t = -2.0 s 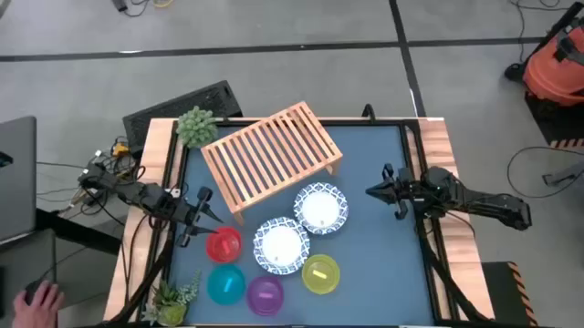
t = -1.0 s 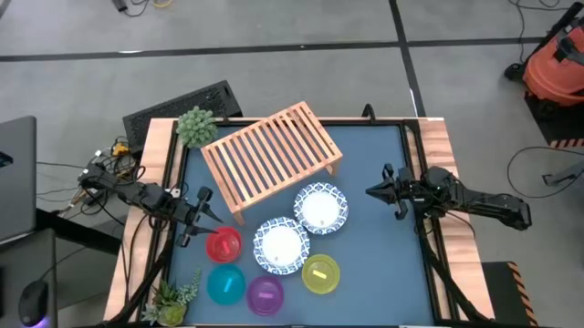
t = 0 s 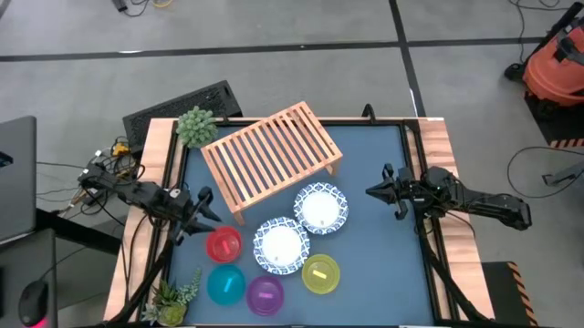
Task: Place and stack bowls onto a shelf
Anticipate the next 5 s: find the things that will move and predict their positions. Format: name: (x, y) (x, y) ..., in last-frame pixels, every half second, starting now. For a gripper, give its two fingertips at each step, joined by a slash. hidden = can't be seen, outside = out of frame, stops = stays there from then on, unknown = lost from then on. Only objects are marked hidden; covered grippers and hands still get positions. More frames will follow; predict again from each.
robot's left gripper: (220, 223)/(215, 231) (221, 213)/(216, 218) (202, 196)/(193, 199) (212, 190)/(204, 194) (215, 254)/(218, 257) (205, 224)/(210, 228) (208, 225)/(213, 230) (207, 230)/(216, 240) (204, 231)/(213, 241) (207, 232)/(209, 233) (209, 234)/(209, 234)

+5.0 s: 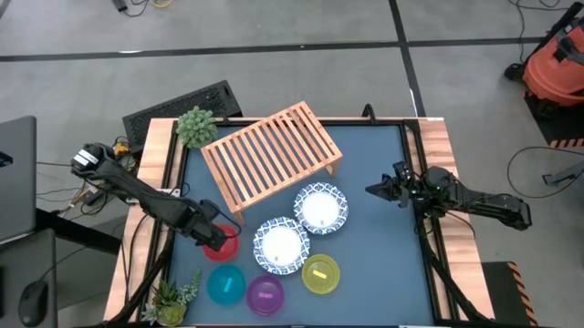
red bowl: (221, 242) (219, 245) (232, 183) (225, 167) (228, 166) (229, 162) stops
robot's left gripper: (209, 234)/(209, 234) (207, 237)/(207, 237) (218, 181)/(218, 181) (210, 165)/(210, 165) (214, 162)/(214, 162) (215, 156)/(215, 156) (215, 155)/(216, 156) (210, 158)/(217, 161) (205, 207)/(210, 211) (211, 242)/(215, 251) (214, 260)/(219, 277)

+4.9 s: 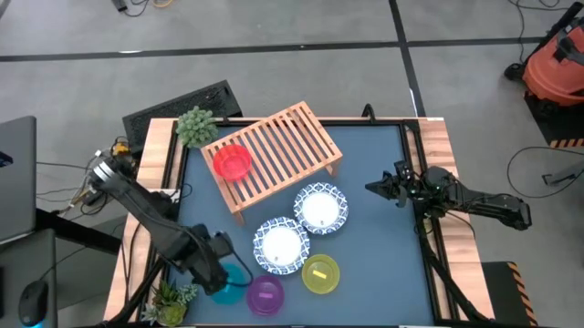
teal bowl: (226, 284) (226, 284) (226, 284) (224, 285) (224, 268) (222, 226) (221, 185) (217, 154) (224, 151) (228, 152) (229, 151)
robot's left gripper: (214, 256)/(220, 273) (222, 264)/(227, 281) (219, 266)/(224, 281) (218, 272)/(218, 273) (217, 268)/(217, 268) (223, 250)/(223, 250) (225, 179)/(225, 179) (201, 156)/(201, 156) (212, 150)/(212, 150) (214, 149)/(214, 149) (215, 146)/(215, 146)

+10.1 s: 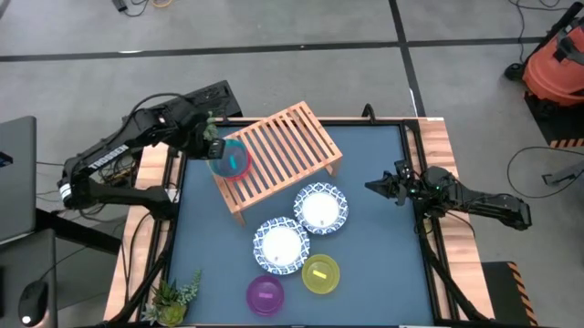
robot's left gripper: (215, 157)/(215, 157) (214, 153)/(218, 153) (206, 150)/(213, 153) (223, 206)/(228, 212) (242, 262)/(249, 269) (254, 287)/(260, 293) (257, 292)/(262, 297) (249, 277)/(254, 282) (245, 278)/(253, 287) (248, 281)/(248, 282) (246, 291)/(246, 291)

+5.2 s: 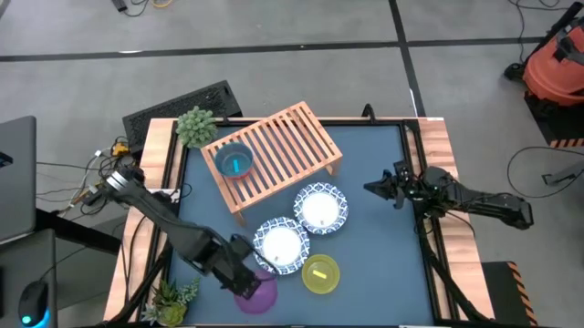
purple bowl: (255, 292) (237, 193) (215, 151) (223, 154) (230, 154) stops
robot's left gripper: (242, 279)/(242, 279) (228, 186)/(228, 186) (195, 155)/(195, 155) (208, 154)/(208, 154) (216, 150)/(216, 150) (219, 151)/(219, 151) (216, 150)/(218, 150) (221, 150)/(227, 151) (272, 169)/(276, 175) (319, 214)/(322, 222) (319, 231)/(323, 240)

